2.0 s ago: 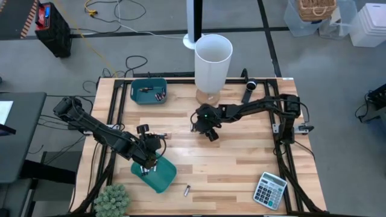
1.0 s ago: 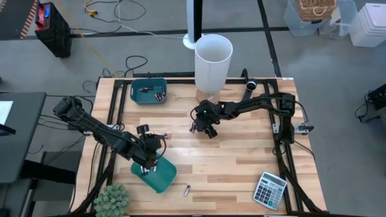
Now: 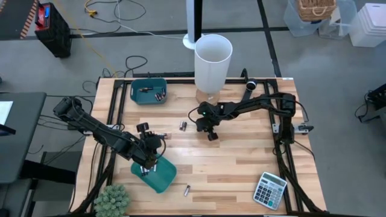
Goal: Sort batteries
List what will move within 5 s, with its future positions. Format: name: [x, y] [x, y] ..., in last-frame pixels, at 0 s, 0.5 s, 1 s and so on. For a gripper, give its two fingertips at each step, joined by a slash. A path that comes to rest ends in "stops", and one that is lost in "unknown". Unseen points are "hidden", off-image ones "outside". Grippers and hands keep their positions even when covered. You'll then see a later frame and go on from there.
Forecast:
black and copper battery: hidden [186, 128] [164, 117] [149, 98] hidden hidden [144, 98] [146, 99] hidden hidden hidden
robot's left gripper: [158, 138]/[160, 144] [160, 133]/[162, 139] [157, 125]/[160, 130] [148, 112]/[152, 117] [145, 110]/[150, 115] [145, 110]/[150, 115] [143, 107]/[148, 111] [143, 109]/[148, 113] [160, 112]/[164, 116] [171, 115]/[175, 119] [175, 121]/[179, 125]
robot's right gripper: [202, 133]/[201, 131] [194, 130]/[194, 130] [166, 118]/[166, 117] [146, 101]/[146, 100] [151, 88]/[151, 86] [150, 89]/[152, 82] [155, 103]/[155, 96] [169, 114]/[168, 107] [186, 114]/[185, 107] [194, 109]/[194, 102] [194, 110]/[195, 102]

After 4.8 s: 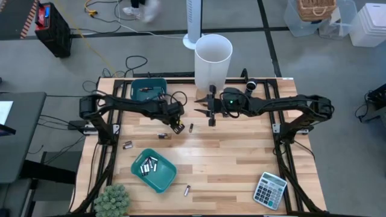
silver battery: [178, 125] hidden hidden hidden hidden hidden hidden [159, 177] [162, 176] [166, 174] [167, 174]
robot's left gripper: [174, 120]/[178, 124] [175, 121]/[179, 126] [175, 124]/[178, 127] [177, 126]/[178, 127] [180, 125]/[181, 127] [162, 155]/[162, 157] [151, 169]/[152, 173] [154, 158]/[155, 166] [160, 127]/[164, 135] [159, 115]/[164, 122] [158, 113]/[163, 120]
robot's right gripper: [194, 110]/[195, 102] [194, 110]/[195, 102] [194, 109]/[195, 102] [194, 109]/[195, 102] [195, 110]/[195, 102] [195, 110]/[195, 102] [195, 112]/[195, 105] [196, 124]/[195, 115] [201, 118]/[201, 110] [217, 115]/[220, 108] [228, 110]/[233, 105]

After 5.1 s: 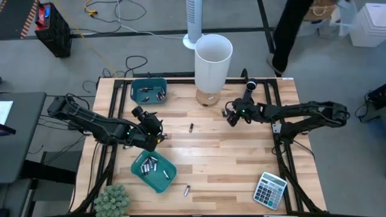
black and copper battery: [228, 112] [228, 112] hidden hidden hidden hidden [207, 113] [181, 118] [157, 102] [141, 90] [141, 92]
robot's left gripper: [158, 113]/[163, 120] [158, 112]/[163, 119] [158, 112]/[163, 119] [158, 112]/[163, 119] [158, 112]/[163, 119] [158, 112]/[163, 119] [158, 110]/[163, 116] [155, 105]/[161, 111] [148, 104]/[156, 109] stops
robot's right gripper: [228, 111]/[233, 106] [227, 112]/[232, 107] [227, 113]/[232, 109] [229, 113]/[230, 112] [229, 110]/[230, 110] [226, 106]/[226, 105] [209, 117]/[209, 116] [181, 119]/[182, 118] [157, 102]/[157, 101] [148, 88]/[149, 87] [147, 90]/[151, 83]

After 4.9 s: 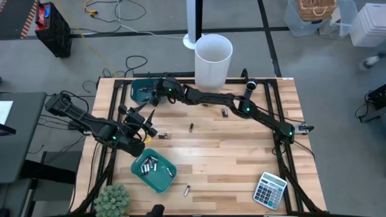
robot's left gripper: [148, 103]/[155, 109] [147, 103]/[154, 109] [146, 102]/[154, 108] [146, 102]/[154, 107] [152, 107]/[158, 113] [154, 103]/[160, 109] [159, 107]/[164, 113] [163, 121]/[167, 127] [162, 126]/[165, 132] [162, 127]/[164, 134] [158, 127]/[160, 133]
robot's right gripper: [147, 88]/[151, 81] [142, 99]/[145, 92] [149, 111]/[151, 105] [180, 107]/[183, 101] [202, 108]/[205, 103] [213, 111]/[216, 105] [211, 115]/[213, 110] [211, 116]/[213, 110] stops

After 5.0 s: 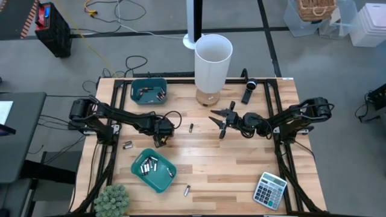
black and copper battery: hidden [168, 143] [176, 146] [182, 149] [187, 152] [191, 154] [194, 156] [196, 157] stops
silver battery: hidden hidden hidden hidden hidden hidden hidden [171, 146] [162, 166] [161, 170] [162, 171]
robot's left gripper: [158, 127]/[160, 133] [159, 127]/[161, 134] [162, 129]/[165, 135] [170, 135]/[172, 141] [170, 142]/[173, 149] [171, 143]/[171, 144] [172, 140]/[172, 141] [170, 147]/[170, 149] [153, 163]/[154, 166] [157, 156]/[158, 165] [163, 134]/[165, 144]
robot's right gripper: [209, 117]/[211, 111] [209, 117]/[211, 111] [209, 117]/[211, 111] [209, 117]/[211, 111] [209, 117]/[211, 111] [209, 116]/[211, 111] [209, 117]/[211, 111] [209, 116]/[211, 110] [209, 116]/[211, 110] [202, 134]/[202, 128] [207, 153]/[204, 146]

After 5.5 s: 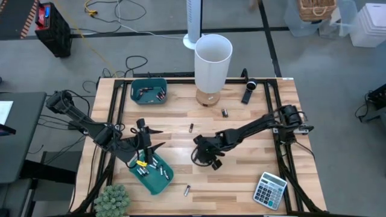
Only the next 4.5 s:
black and copper battery: [197, 157] [190, 153] [183, 148] [167, 125] [151, 98] [146, 92] [149, 91] [147, 91] stops
robot's left gripper: [163, 132]/[166, 142] [163, 134]/[165, 143] [164, 132]/[166, 142] [163, 130]/[165, 140] [157, 120]/[162, 128] [154, 118]/[159, 127] [153, 118]/[159, 126] [152, 118]/[158, 126] [154, 119]/[159, 126] [159, 113]/[164, 120]
robot's right gripper: [201, 162]/[196, 155] [197, 161]/[194, 156] [193, 156]/[192, 155] [168, 122]/[168, 122] [152, 98]/[152, 98] [150, 86]/[150, 85] [151, 86]/[155, 80] [146, 95]/[149, 88] [179, 99]/[182, 92] [192, 119]/[193, 111]

